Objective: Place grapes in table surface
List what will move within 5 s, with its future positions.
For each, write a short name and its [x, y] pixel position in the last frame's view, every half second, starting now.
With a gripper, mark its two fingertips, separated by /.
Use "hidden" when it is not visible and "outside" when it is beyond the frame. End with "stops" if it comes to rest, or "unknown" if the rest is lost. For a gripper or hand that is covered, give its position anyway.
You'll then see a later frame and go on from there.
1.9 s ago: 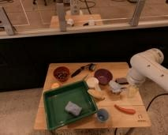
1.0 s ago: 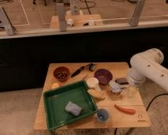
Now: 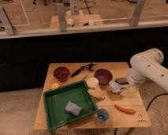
robot's right gripper: [129, 98]/[124, 79] [129, 98]/[124, 79] [129, 98]/[124, 79] [129, 98]/[124, 79] [129, 98]/[124, 79] [129, 98]/[124, 79] [129, 98]/[124, 79] [129, 98]/[124, 79] [129, 98]/[124, 79] [122, 95]/[116, 77] [104, 90]/[97, 73]

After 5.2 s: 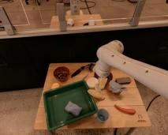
robot's right gripper: [100, 90]/[93, 73] [85, 90]/[76, 74] [74, 89]/[64, 74] [74, 89]/[64, 74] [74, 82]/[64, 69] [73, 78]/[63, 65] [68, 78]/[59, 66] [67, 77]/[58, 65] [65, 78]/[57, 66] [64, 78]/[56, 67] [64, 78]/[55, 67]

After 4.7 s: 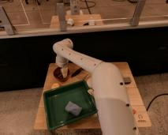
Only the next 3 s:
robot's right gripper: [64, 78]/[55, 67] [64, 79]/[55, 67] [63, 77]/[57, 70] [63, 78]/[57, 70] [63, 79]/[57, 72] [62, 80]/[57, 73] [61, 77]/[60, 76]

